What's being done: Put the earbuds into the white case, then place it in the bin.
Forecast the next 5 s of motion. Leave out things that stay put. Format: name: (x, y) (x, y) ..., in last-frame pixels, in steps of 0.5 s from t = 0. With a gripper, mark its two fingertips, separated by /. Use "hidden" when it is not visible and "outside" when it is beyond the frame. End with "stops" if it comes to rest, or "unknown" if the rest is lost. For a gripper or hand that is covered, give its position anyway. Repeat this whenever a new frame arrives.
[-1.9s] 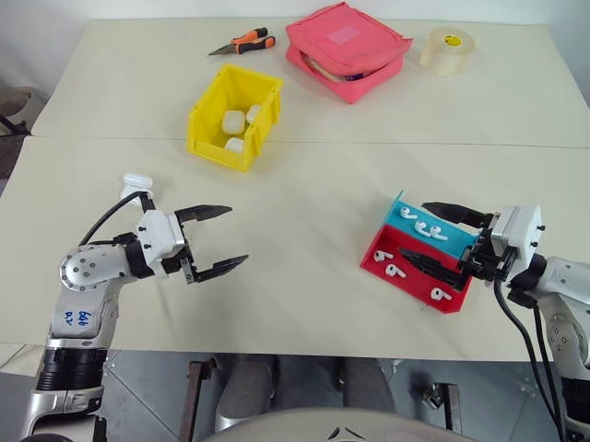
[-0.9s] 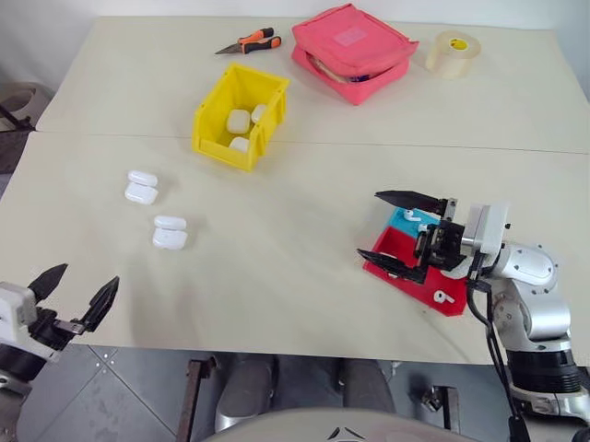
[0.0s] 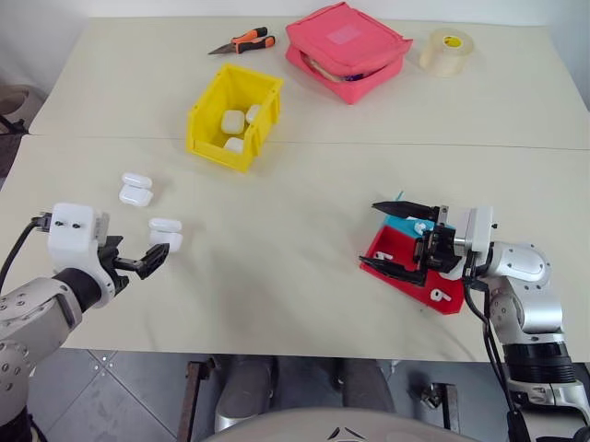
white earbud case: (165, 236) (165, 236) (165, 236) (233, 232) (302, 227) (340, 242) (347, 250) stops
white earbud: (441, 296) (441, 296) (441, 296) (441, 296) (441, 296) (441, 296) (449, 300) (452, 301) (452, 301) (447, 304) (445, 304)
white earbud: hidden (437, 233) (437, 233) (439, 234) (442, 235) (442, 235) (449, 239) stops
left gripper: (124, 238)/(170, 244) (146, 236)/(191, 242) (147, 238)/(184, 242) (226, 223)/(250, 246) (304, 207)/(316, 249) (349, 220)/(353, 268) (359, 229)/(360, 278) stops
right gripper: (371, 205)/(359, 257) (374, 207)/(359, 259) (375, 206)/(359, 258) (428, 227)/(402, 274) (482, 247)/(445, 290) (476, 268)/(440, 308) (459, 271)/(428, 311) (457, 281)/(439, 311) (452, 290)/(443, 311) (446, 296)/(442, 310) (444, 299)/(440, 309)

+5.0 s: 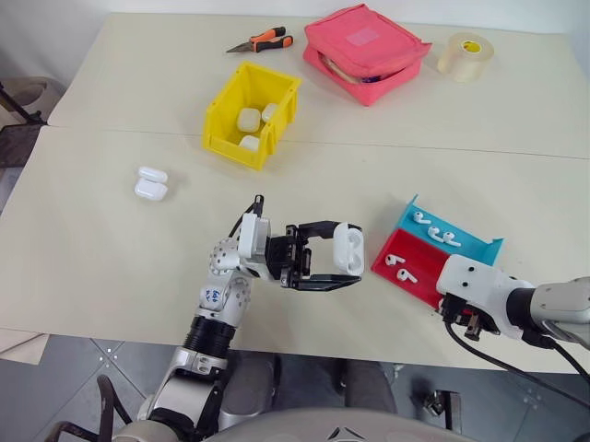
white earbud case: (348, 249) (347, 248) (344, 246) (343, 239) (345, 228) (346, 222) (344, 224) (332, 223) (320, 225) (327, 225) (333, 226)
white earbud: (445, 304) (444, 303) (436, 292) (412, 218) (379, 210) (356, 205) (349, 211) (338, 214) (325, 216) (331, 216) (337, 216)
left gripper: (361, 227)/(362, 278) (360, 227)/(361, 277) (357, 226)/(357, 275) (358, 220)/(354, 268) (358, 210)/(356, 258) (357, 203)/(357, 252) (357, 207)/(355, 253) (344, 205)/(343, 250) (330, 206)/(332, 250) (336, 207)/(339, 251) (341, 207)/(346, 251)
right gripper: (444, 299)/(440, 309) (442, 298)/(438, 308) (432, 285)/(427, 298) (413, 209)/(402, 224) (380, 200)/(368, 213) (357, 195)/(347, 207) (377, 199)/(359, 223) (455, 221)/(423, 264) (495, 241)/(467, 283) (476, 223)/(454, 264) (457, 206)/(442, 245)

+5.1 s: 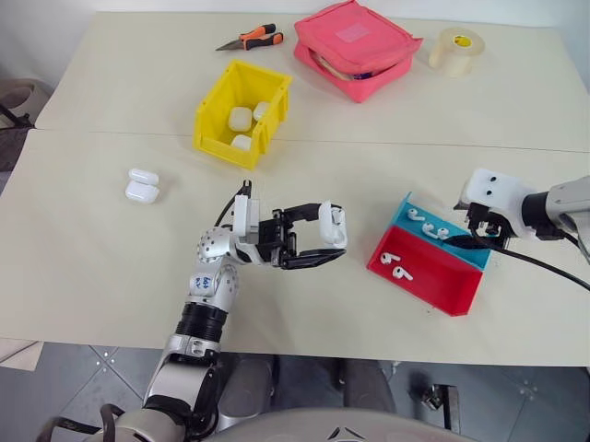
white earbud case: (333, 226) (331, 225) (331, 225) (340, 214) (345, 209) (347, 204) (346, 197) (339, 201) (326, 220) (317, 223) (272, 194)
white earbud: (337, 216) (336, 215) (336, 215) (346, 204) (350, 200) (352, 194) (350, 187) (348, 184) hidden hidden hidden
white earbud: (443, 235) (443, 230) (443, 226) (430, 197) (386, 193) (359, 204) (353, 203) (352, 202) hidden hidden hidden
left gripper: (341, 207)/(346, 251) (339, 206)/(345, 250) (339, 206)/(345, 250) (350, 195)/(353, 240) (355, 192)/(358, 236) (357, 187)/(362, 230) (355, 180)/(360, 223) (346, 184)/(351, 226) (333, 202)/(335, 242) (319, 203)/(324, 243) (269, 181)/(284, 208)
right gripper: (454, 208)/(442, 241) (443, 213)/(437, 236) (438, 220)/(435, 232) (426, 191)/(420, 203) (387, 174)/(383, 185) (360, 186)/(356, 196) (357, 191)/(351, 203) (361, 201)/(354, 214) (363, 210)/(360, 218) (352, 211)/(347, 220) (385, 199)/(367, 222)

